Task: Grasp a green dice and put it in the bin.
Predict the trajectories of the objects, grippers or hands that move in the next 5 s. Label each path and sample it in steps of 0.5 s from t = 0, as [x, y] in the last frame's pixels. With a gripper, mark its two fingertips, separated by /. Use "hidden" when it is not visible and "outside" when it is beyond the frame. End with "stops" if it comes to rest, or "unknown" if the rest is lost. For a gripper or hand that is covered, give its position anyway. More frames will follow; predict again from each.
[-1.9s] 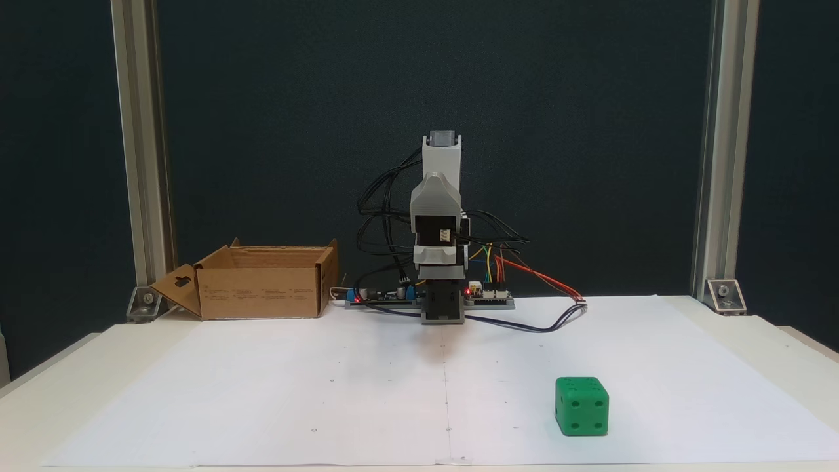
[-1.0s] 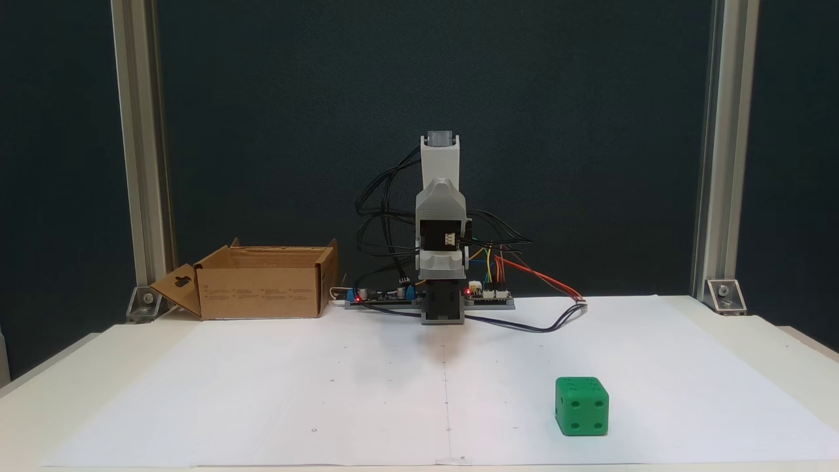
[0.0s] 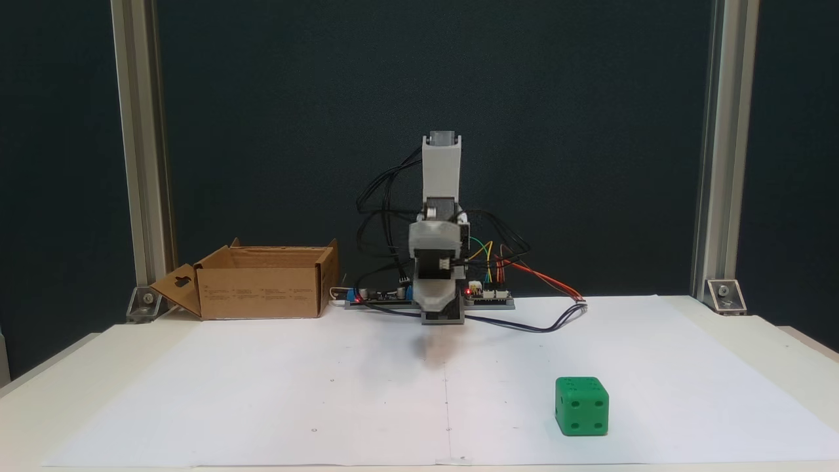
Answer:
gripper: [437, 227]/[439, 282] [452, 205]/[452, 255] [495, 265]/[488, 271] [509, 281]/[505, 269] [565, 258]/[555, 257] [585, 267]/[573, 266] [583, 322]/[574, 309] [580, 340]/[572, 323] [576, 351]/[571, 331] [586, 366]/[579, 345] [592, 385]/[584, 359]

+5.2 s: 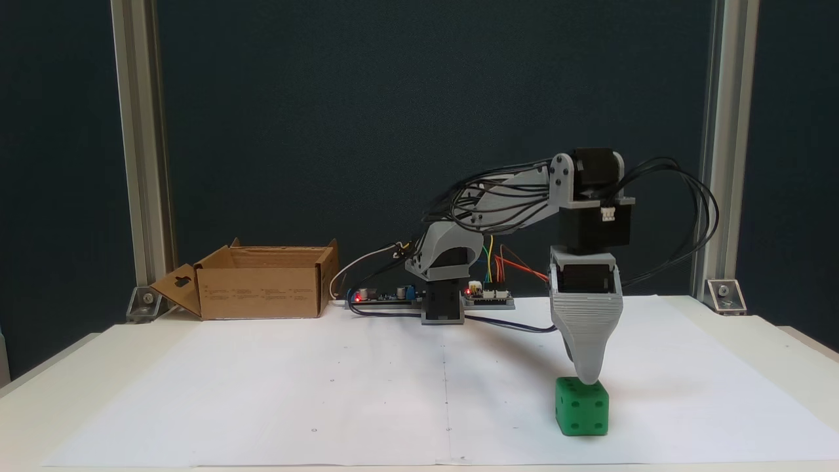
gripper: [595, 394]/[585, 367] [593, 407]/[584, 376] [592, 411]/[583, 379] [588, 423]/[580, 389] [585, 430]/[578, 394] [578, 434]/[573, 398] [577, 439]/[572, 402] [583, 440]/[576, 402] [588, 440]/[580, 403] [590, 442]/[584, 412] [592, 447]/[586, 419]

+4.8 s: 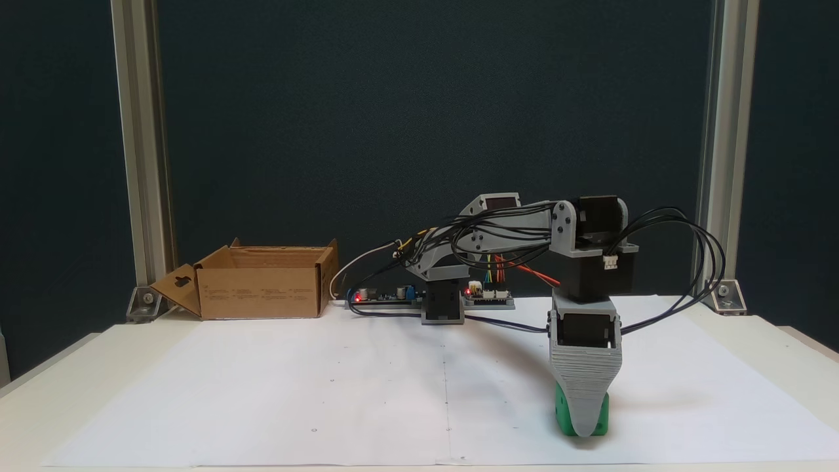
green dice: [582, 408] [577, 367] [572, 326] [568, 286] [465, 248] [363, 210] [302, 187] hidden hidden hidden hidden
gripper: [592, 445]/[586, 416] [593, 446]/[587, 421] [588, 440]/[585, 423] [576, 317]/[574, 312] [455, 258]/[464, 258] [302, 206]/[323, 213] [273, 191]/[295, 197] [238, 246]/[258, 251] [239, 265]/[273, 268] [226, 193]/[259, 210] [248, 171]/[289, 203]

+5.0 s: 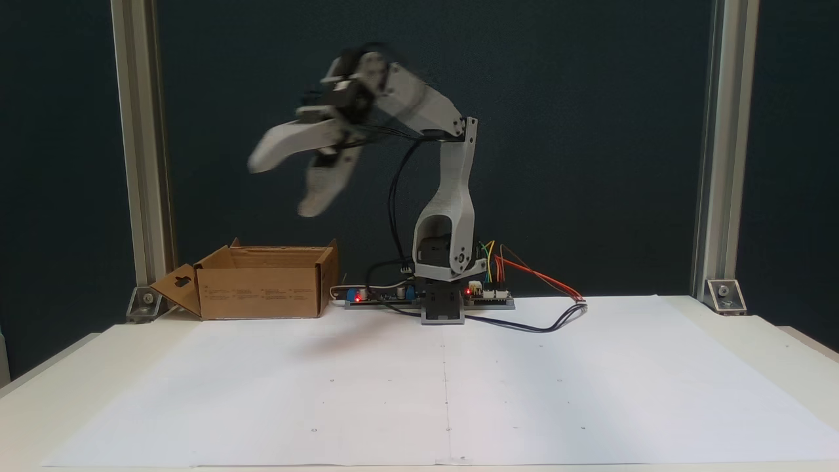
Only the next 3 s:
gripper: [248, 171]/[289, 203] [459, 152]/[458, 198] [457, 171]/[458, 227] [450, 185]/[452, 245] [449, 173]/[450, 233] [444, 190]/[444, 247] [444, 188]/[444, 246]

